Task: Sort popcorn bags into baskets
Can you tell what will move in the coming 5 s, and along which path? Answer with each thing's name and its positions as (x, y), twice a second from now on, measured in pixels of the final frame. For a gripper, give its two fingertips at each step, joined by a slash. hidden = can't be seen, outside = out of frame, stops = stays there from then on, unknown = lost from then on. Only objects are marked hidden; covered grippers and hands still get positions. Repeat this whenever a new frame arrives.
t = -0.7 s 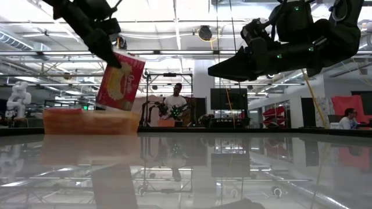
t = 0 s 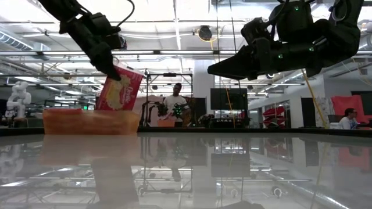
robot's left gripper: (120, 79)/(120, 79) (112, 86)/(113, 86) (112, 81)/(117, 83) (130, 64)/(131, 63) (124, 55)/(124, 55) (123, 61)/(123, 60) (117, 66)/(117, 66) (109, 59)/(109, 59) (108, 57)/(108, 57) (107, 61)/(107, 61) (100, 64)/(100, 64)
robot's right gripper: (209, 69)/(208, 71) (209, 69)/(208, 71) (209, 69)/(208, 71) (224, 52)/(223, 54) (254, 56)/(254, 56) (265, 63)/(265, 63) (271, 57)/(271, 57) (281, 40)/(281, 40) (290, 50)/(290, 50) (291, 53)/(291, 53) (290, 46)/(290, 46)

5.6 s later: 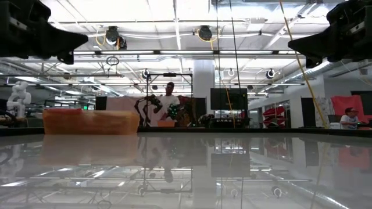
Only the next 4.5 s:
robot's left gripper: (86, 36)/(86, 36) (90, 54)/(90, 54) stops

